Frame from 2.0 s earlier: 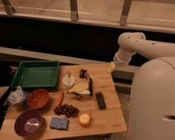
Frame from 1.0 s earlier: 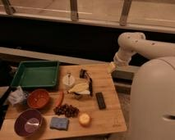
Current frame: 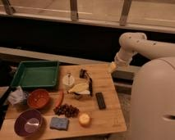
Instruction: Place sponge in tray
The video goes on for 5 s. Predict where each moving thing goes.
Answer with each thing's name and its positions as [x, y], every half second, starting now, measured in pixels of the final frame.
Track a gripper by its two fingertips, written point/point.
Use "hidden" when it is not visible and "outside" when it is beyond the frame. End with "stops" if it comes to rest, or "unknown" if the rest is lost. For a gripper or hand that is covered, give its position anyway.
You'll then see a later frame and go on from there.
robot's right gripper: [110, 73]/[125, 69] [109, 73]/[124, 68] [98, 78]/[111, 70] [86, 89]/[96, 76] [81, 96]/[89, 81] [77, 98]/[85, 83] [69, 104]/[74, 89] [63, 112]/[66, 96] [63, 113]/[65, 97] [58, 115]/[60, 99] [54, 124]/[55, 107]

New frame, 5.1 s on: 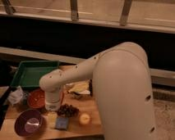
blue sponge: [59, 124] [59, 124] [59, 124] [60, 125] [60, 128] [61, 130] [61, 129] [61, 119] [62, 106] [62, 93] [63, 80]
robot's right gripper: [53, 126]/[54, 109] [56, 132]/[57, 114] [56, 132]/[56, 115] [57, 133]/[58, 116] [59, 131]/[60, 119] [59, 126]/[59, 124] [59, 125]/[59, 123] [58, 120]/[58, 119] [57, 108]/[57, 107] [61, 92]/[61, 91] [63, 75]/[63, 74]

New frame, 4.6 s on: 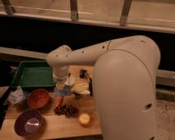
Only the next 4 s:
blue sponge: [63, 91] [63, 78] [58, 75] [52, 75] [45, 74] [41, 72] stops
robot's right gripper: [62, 89]/[62, 88] [63, 73]/[63, 72] [63, 70]/[64, 69] [53, 72]/[54, 71] [45, 70]/[46, 69] [42, 67]/[42, 66] [40, 69]/[42, 65] [39, 72]/[43, 62] [40, 72]/[46, 58]

